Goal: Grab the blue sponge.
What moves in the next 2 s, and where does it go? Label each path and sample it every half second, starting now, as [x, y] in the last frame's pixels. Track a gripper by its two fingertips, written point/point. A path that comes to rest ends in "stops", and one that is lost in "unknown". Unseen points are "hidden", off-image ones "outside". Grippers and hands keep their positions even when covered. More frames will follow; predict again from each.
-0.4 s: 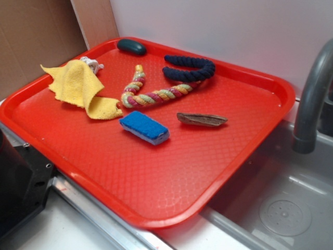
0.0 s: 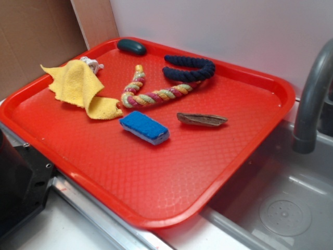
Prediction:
blue sponge: [145, 128] [145, 128] [145, 128] [138, 120] [97, 89]
robot's right gripper: outside [101, 54]/[111, 81] [148, 96]/[135, 127] [173, 124]/[159, 152] [138, 112]/[132, 132]

